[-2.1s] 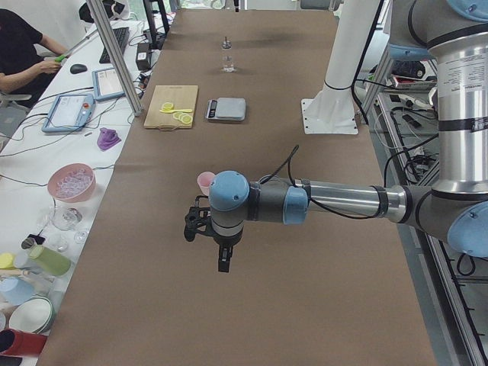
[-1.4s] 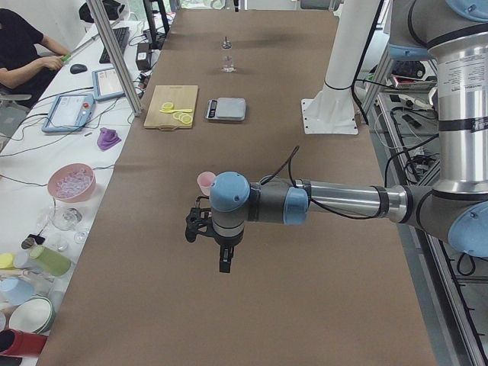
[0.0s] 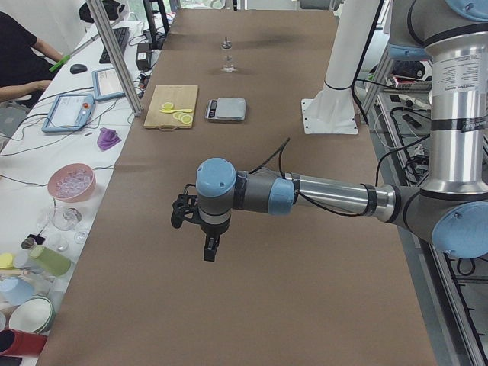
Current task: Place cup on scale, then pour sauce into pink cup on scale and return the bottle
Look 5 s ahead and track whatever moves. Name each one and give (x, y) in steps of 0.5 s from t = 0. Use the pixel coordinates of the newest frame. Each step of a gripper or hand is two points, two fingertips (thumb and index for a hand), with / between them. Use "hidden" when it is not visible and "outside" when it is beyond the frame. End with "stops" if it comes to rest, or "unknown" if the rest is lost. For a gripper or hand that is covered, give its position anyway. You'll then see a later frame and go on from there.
hand on the left: (50, 82)/(53, 85) (48, 84)/(51, 87) outside outside outside outside outside outside (4, 40)/(3, 37) (13, 42)/(14, 42) (22, 44)/(25, 48)
robot's left gripper: (211, 256)/(217, 229) (209, 252)/(216, 224) (210, 252)/(217, 225) (209, 243)/(214, 216) (202, 218)/(206, 192) (202, 183)/(202, 163) (199, 187)/(199, 168) (204, 192)/(205, 174) (208, 194)/(209, 178) (208, 196)/(208, 184) (208, 188)/(208, 187)

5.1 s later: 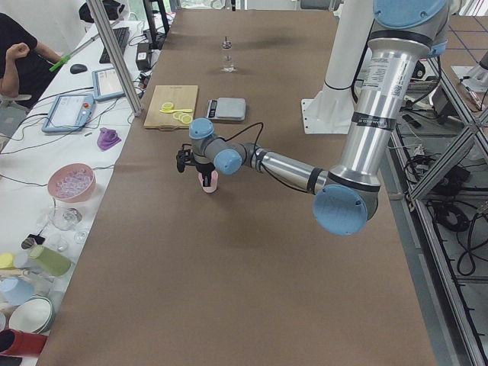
pink cup: (208, 181) (209, 147) (210, 112) (214, 102) (220, 101) (227, 99) stops
robot's left gripper: (208, 186)/(208, 185) (201, 149)/(201, 148) (211, 110)/(211, 110) (221, 99)/(221, 99) (227, 100)/(227, 100) (230, 101)/(230, 101) (232, 101)/(232, 101) (234, 102)/(229, 94) (234, 100)/(226, 88) (231, 104)/(223, 91) (230, 107)/(222, 93)
robot's right gripper: (235, 11)/(235, 7) (235, 11)/(235, 7) (235, 12)/(235, 7) (236, 12)/(236, 7) (236, 12)/(236, 7) (236, 12)/(236, 7) (236, 12)/(236, 8) (236, 12)/(236, 7) (234, 10)/(234, 6) (233, 6)/(229, 1) (234, 3)/outside

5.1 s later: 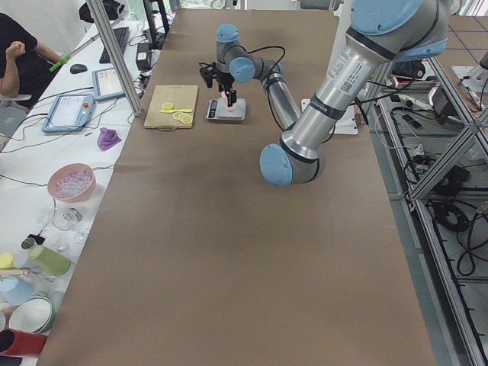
robot's right gripper: (235, 5)/outside (241, 20)/(234, 13) (244, 28)/(239, 21) (244, 36)/(239, 29) (242, 47)/(236, 39) (240, 54)/(234, 46) (236, 58)/(230, 51) (232, 59)/(226, 52) (230, 62)/(226, 55) stops

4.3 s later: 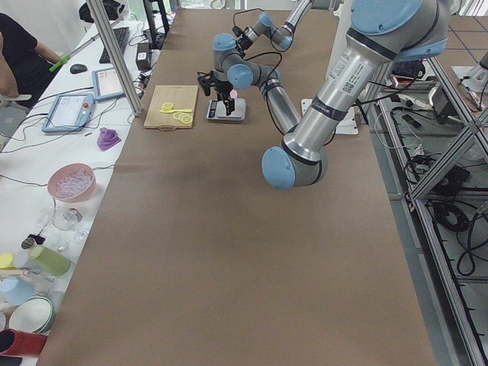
robot's left gripper: (228, 115)/(220, 102) (228, 116)/(220, 102) (228, 115)/(220, 102) (228, 116)/(220, 102) (228, 116)/(220, 102) (228, 116)/(220, 102) (221, 116)/(214, 103) (207, 123)/(203, 109) (195, 135)/(195, 120) (183, 152)/(186, 137) (180, 162)/(185, 148)
robot's right gripper: (231, 64)/(227, 56) (231, 64)/(227, 57) (229, 65)/(226, 57) (228, 65)/(225, 59) (226, 63)/(224, 58) (222, 62)/(220, 57) (218, 62)/(215, 56) (214, 62)/(211, 55) (211, 59)/(208, 50) (213, 62)/(209, 52) (216, 69)/(212, 58)

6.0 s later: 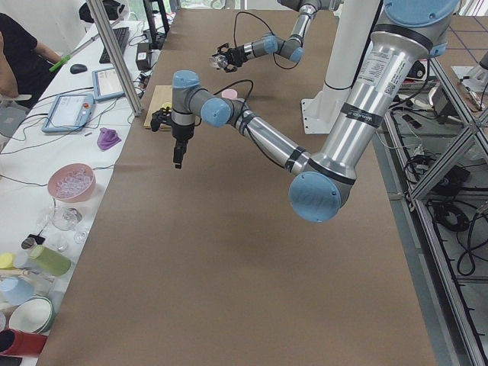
clear glass sauce bottle: (218, 61) (220, 65) (221, 68) (220, 70) (219, 71) stops
robot's right gripper: (217, 68)/(213, 57) (219, 71)/(215, 60) (219, 72)/(215, 61) (217, 74)/(213, 64) (216, 74)/(212, 64) (216, 73)/(212, 64) (215, 72)/(212, 63) (215, 71)/(212, 62) (216, 71)/(212, 62) (216, 75)/(213, 65) (216, 79)/(213, 68)

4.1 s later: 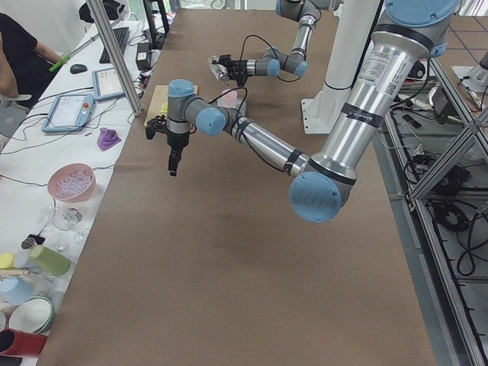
clear glass sauce bottle: (218, 70) (218, 72) (217, 73) (214, 68) (212, 62) (211, 57) (209, 52) (210, 48) (211, 45) stops
robot's left gripper: (173, 175)/(178, 161) (172, 175)/(177, 161) (172, 175)/(177, 161) (171, 174)/(176, 159) (171, 172)/(176, 157) (172, 172)/(177, 158) (173, 179)/(178, 164) (173, 201)/(181, 185) (175, 224)/(185, 207) (178, 230)/(187, 210) (178, 231)/(187, 211)
robot's right gripper: (216, 72)/(212, 63) (216, 76)/(213, 65) (216, 79)/(212, 67) (212, 76)/(209, 64) (210, 69)/(207, 58) (208, 63)/(206, 52) (207, 61)/(206, 51) (209, 55)/(208, 47) (209, 51)/(209, 44) stops

